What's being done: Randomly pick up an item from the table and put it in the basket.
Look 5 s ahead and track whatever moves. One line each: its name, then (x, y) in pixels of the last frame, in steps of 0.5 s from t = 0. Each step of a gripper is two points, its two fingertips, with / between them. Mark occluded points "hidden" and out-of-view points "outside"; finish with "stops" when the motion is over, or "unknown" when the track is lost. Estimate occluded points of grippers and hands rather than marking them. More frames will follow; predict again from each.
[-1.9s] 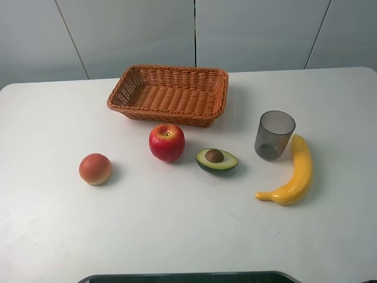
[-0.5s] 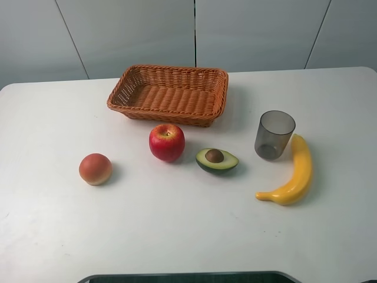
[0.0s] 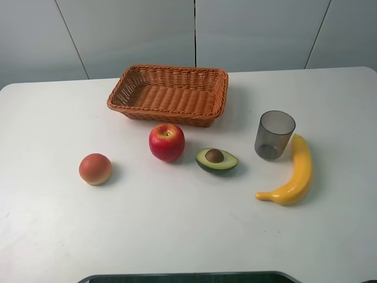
black robot gripper: outside (239, 156)/(276, 120) (222, 167)/(252, 130) (200, 179)/(218, 139) (171, 168)/(185, 131) (150, 154)/(174, 121) (146, 148)/(187, 125) (145, 141)/(192, 129) (144, 134)/(192, 132) (143, 134)/(190, 135) (141, 132)/(187, 134)

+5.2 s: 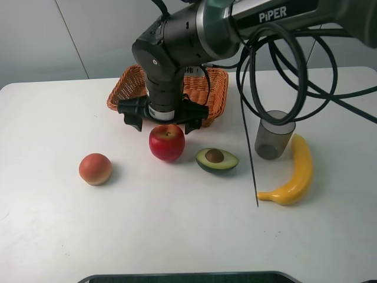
red apple: (167, 143) (167, 143) (167, 143) (168, 138) (170, 129) (177, 111) (194, 74) (187, 76) (184, 90) (188, 90) (192, 84)
black robot gripper: (140, 131)/(186, 134) (144, 136)/(186, 138) (147, 140)/(186, 142) (149, 139)/(187, 136) (149, 133)/(189, 125) (156, 116)/(196, 104) (175, 79)/(211, 64) (172, 80)/(202, 69) (170, 95)/(198, 84) (169, 94)/(202, 81) (181, 82)/(220, 68)

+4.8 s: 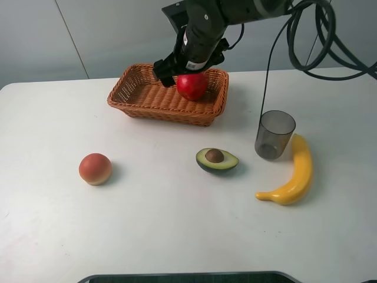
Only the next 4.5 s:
black robot gripper: (168, 87)/(206, 71) (213, 79)/(258, 69) (303, 90)/(362, 87) outside outside outside outside outside outside outside

